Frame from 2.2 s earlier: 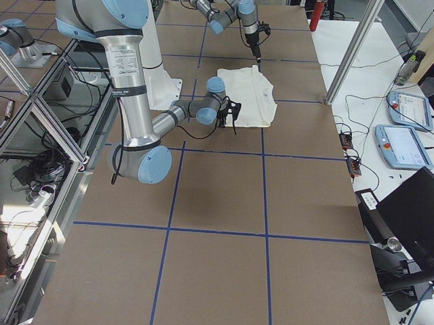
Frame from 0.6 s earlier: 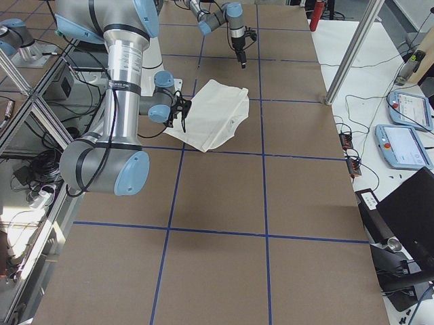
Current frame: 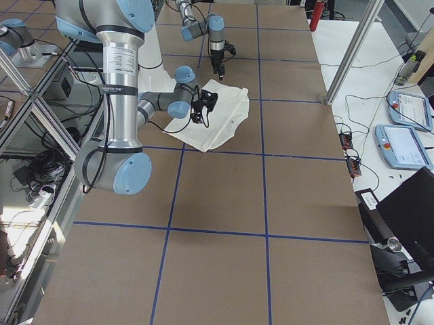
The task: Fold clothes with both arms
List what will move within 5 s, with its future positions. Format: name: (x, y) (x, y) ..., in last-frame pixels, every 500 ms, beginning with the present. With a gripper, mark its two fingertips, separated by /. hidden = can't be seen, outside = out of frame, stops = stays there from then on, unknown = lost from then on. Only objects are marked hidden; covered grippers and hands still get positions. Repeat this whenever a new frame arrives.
cream white shirt: (210, 116) (210, 116) (210, 116) (210, 116) (212, 114) (225, 106) (238, 99) (244, 98) stops
robot's left gripper: (215, 74)/(221, 81) (211, 78)/(215, 83) (211, 79)/(213, 83) (210, 82)/(211, 83) (216, 77)/(216, 77) (244, 73)/(244, 73) (272, 74)/(272, 74) (282, 79)/(282, 79) (283, 78)/(286, 80) (274, 65)/(279, 71) (260, 50)/(264, 56)
robot's right gripper: (207, 108)/(201, 122) (212, 106)/(206, 120) (212, 105)/(206, 119) (213, 104)/(206, 119) (213, 105)/(206, 120) (213, 105)/(207, 120) (213, 107)/(207, 121) (213, 107)/(207, 122) (215, 105)/(209, 120) (220, 99)/(215, 111) (219, 97)/(216, 107)

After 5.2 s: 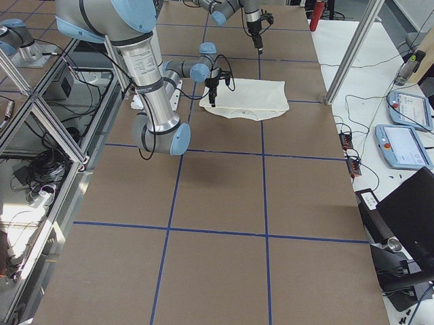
robot's left gripper: (257, 49)/(260, 55) (254, 49)/(258, 55) (253, 50)/(257, 56) (253, 51)/(256, 57) (251, 52)/(255, 58) (250, 53)/(253, 59) (249, 54)/(252, 60) (226, 65)/(231, 70) (209, 72)/(215, 79) (204, 74)/(211, 81) (205, 76)/(210, 81)
robot's right gripper: (215, 97)/(214, 107) (210, 100)/(209, 109) (208, 103)/(207, 112) (207, 105)/(206, 113) (209, 110)/(209, 117) (215, 115)/(214, 123) (229, 98)/(230, 107) (231, 90)/(232, 101) stops

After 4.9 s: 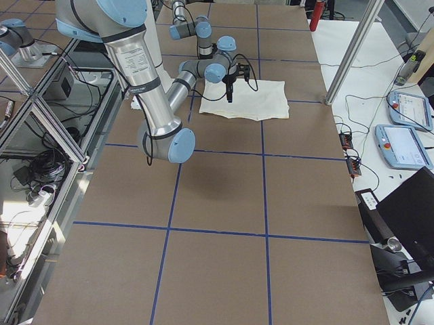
robot's right gripper: (230, 90)/(230, 102) (230, 90)/(230, 102) (230, 90)/(230, 102) (230, 90)/(230, 102) (222, 93)/(218, 105) (212, 101)/(208, 112) (211, 105)/(206, 116) (210, 106)/(206, 117) (210, 108)/(207, 115) (210, 109)/(208, 113) (210, 108)/(210, 109)

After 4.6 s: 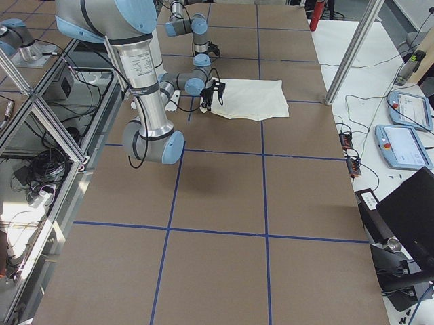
cream white shirt: (244, 98) (238, 96) (233, 94) (234, 93) (238, 93) (243, 92) (248, 92) stops
robot's left gripper: (203, 79)/(203, 79) (202, 78)/(202, 78) (187, 73)/(187, 73) (186, 69)/(186, 70) (207, 63)/(207, 63) (231, 59)/(231, 59) (252, 64)/(253, 64) (260, 66)/(261, 66) (264, 57)/(270, 63) (265, 48)/(269, 54) (265, 46)/(269, 51)
robot's right gripper: (210, 110)/(209, 111) (210, 107)/(210, 108) (202, 100)/(202, 101) (197, 98)/(196, 99) (214, 94)/(214, 94) (241, 89)/(241, 90) (257, 94)/(257, 94) (262, 94)/(260, 101) (265, 85)/(262, 98) (249, 83)/(247, 95) (251, 90)/(251, 100)

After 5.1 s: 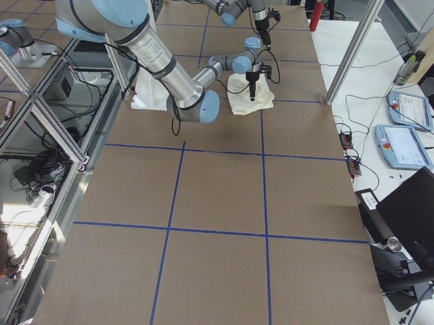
robot's left gripper: (264, 45)/(268, 51) (262, 45)/(266, 50) (261, 44)/(264, 49) (251, 54)/(252, 58) (252, 66)/(252, 68) (245, 75)/(244, 76) (237, 79)/(235, 80) (224, 76)/(222, 76) (213, 78)/(212, 78) (211, 68)/(209, 67) (236, 45)/(234, 46)
robot's right gripper: (252, 91)/(252, 101) (265, 96)/(267, 105) (276, 99)/(278, 108) (286, 95)/(288, 105) (288, 95)/(290, 107) (288, 96)/(290, 109) (289, 97)/(290, 109) (289, 98)/(291, 110) (289, 98)/(291, 111) (290, 102)/(292, 115) (289, 124)/(293, 138)

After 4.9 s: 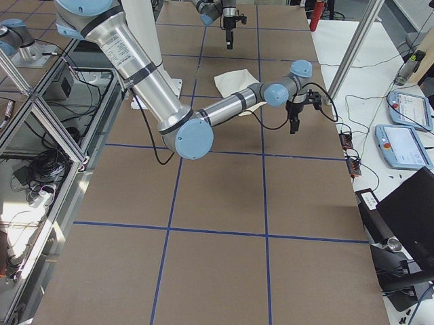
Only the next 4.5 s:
robot's left gripper: (231, 50)/(229, 50) (256, 21)/(254, 25) outside outside outside outside outside stops
robot's right gripper: (289, 120)/(292, 134) (284, 148)/(289, 163) (269, 185)/(275, 205) (244, 209)/(249, 233) (239, 211)/(242, 235) (239, 210)/(241, 234) (239, 212)/(240, 236) (237, 206)/(238, 231) stops

